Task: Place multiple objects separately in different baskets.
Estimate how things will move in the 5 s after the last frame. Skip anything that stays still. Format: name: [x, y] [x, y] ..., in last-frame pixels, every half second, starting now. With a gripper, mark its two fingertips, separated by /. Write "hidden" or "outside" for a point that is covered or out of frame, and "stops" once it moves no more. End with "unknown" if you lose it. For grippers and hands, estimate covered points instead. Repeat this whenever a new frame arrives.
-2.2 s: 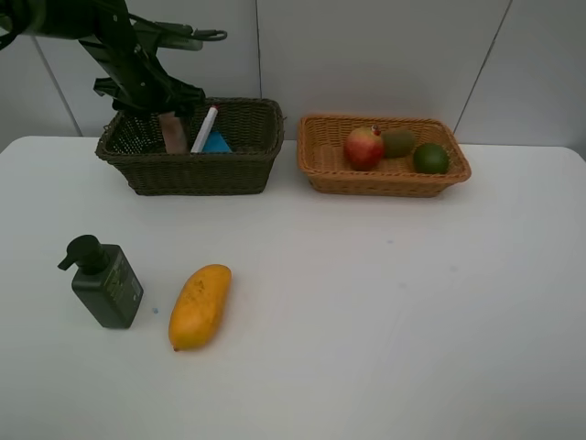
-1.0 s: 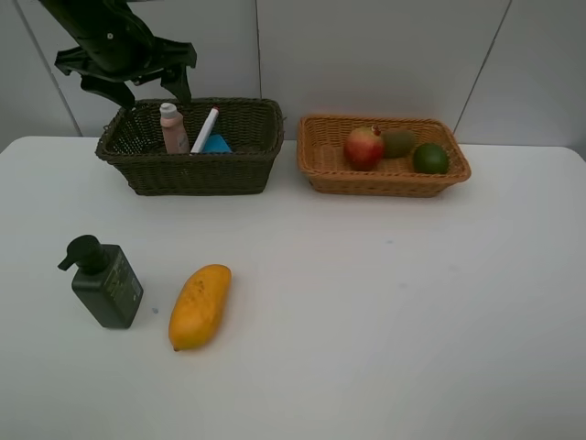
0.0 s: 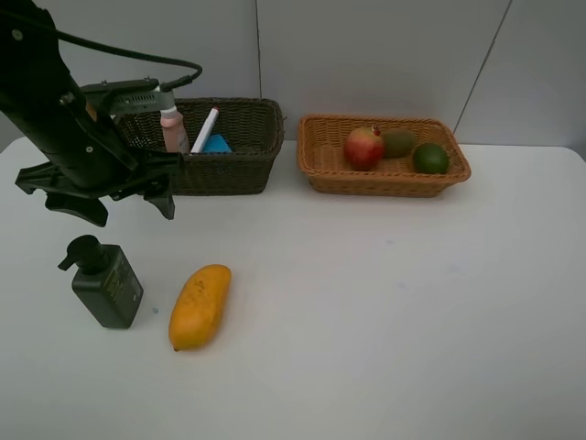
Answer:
dark green pump bottle: [103, 282] [103, 282] [103, 282] [103, 282] [103, 282] [104, 283] [105, 285] [107, 276] [114, 224] [132, 151] [178, 106]
black robot gripper: [103, 225]/[171, 219] [84, 250]/[155, 245] [76, 276]/[149, 270] [77, 282]/[149, 276] [74, 283]/[145, 278] [85, 281]/[126, 279] [86, 282]/[126, 280] [87, 272]/[127, 271] [92, 215]/[134, 214] [109, 137]/[149, 136] [159, 95]/[192, 94]

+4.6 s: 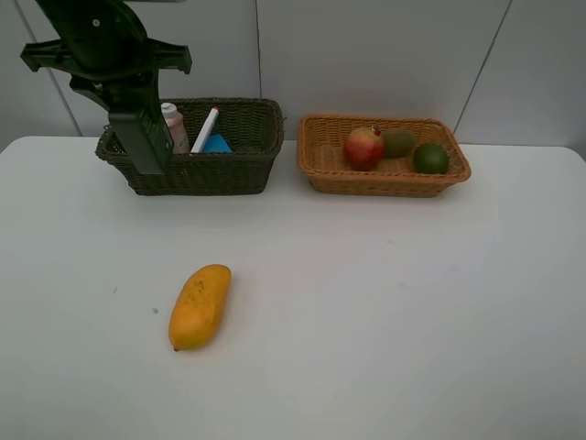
dark green pump bottle: [138, 129] [192, 99] [215, 115] [221, 118] [248, 124] [251, 125] stops
black robot gripper: [114, 115]/[154, 114] [175, 89]/[205, 88] [199, 108]/[229, 107] [205, 111]/[233, 110] [197, 109]/[245, 107] [204, 111]/[254, 108] [211, 112]/[263, 108] [215, 131]/[271, 126] [197, 197]/[261, 195] [176, 254]/[243, 253] [165, 288]/[232, 288]

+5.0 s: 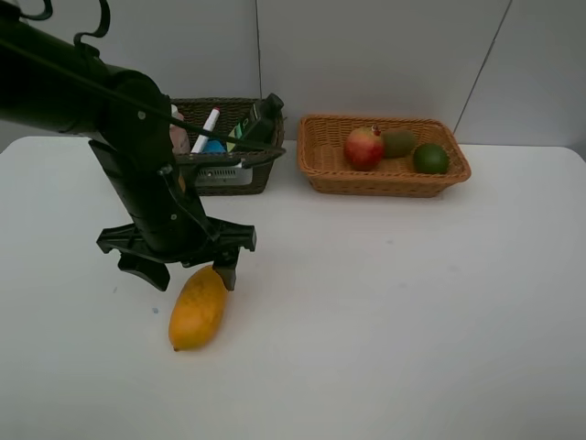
yellow mango: [200, 307] [200, 307] [200, 307] [200, 307] [200, 307] [201, 308] [203, 309] [205, 302] [235, 233] [280, 133] [321, 71]
black robot gripper: [164, 291]/[232, 291] [166, 305]/[232, 305] [168, 311]/[233, 311] [170, 317]/[234, 317] [172, 320]/[233, 320] [174, 319]/[230, 320] [176, 320]/[231, 320] [178, 313]/[234, 312] [209, 245]/[263, 245] [255, 146]/[306, 146] [301, 84]/[343, 84]

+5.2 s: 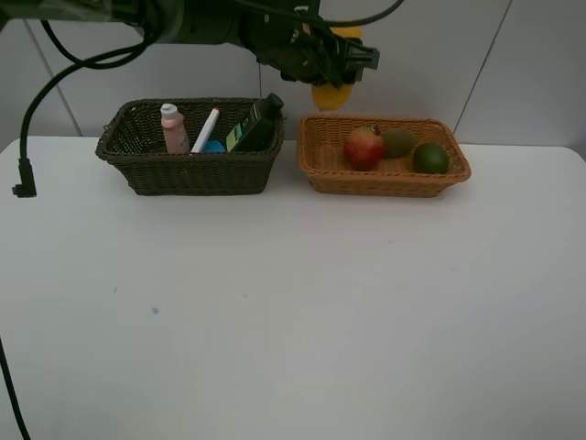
yellow mango: [336, 69] [340, 103] [340, 114] [337, 126] [334, 138] [332, 145] stops
black robot gripper: [320, 82]/[354, 82] [330, 112]/[360, 108] [330, 121]/[360, 119] [329, 120]/[358, 117] [328, 119]/[356, 114] [307, 105]/[334, 103] [230, 95]/[257, 94] [120, 145]/[140, 133] [68, 211]/[75, 186] outside outside

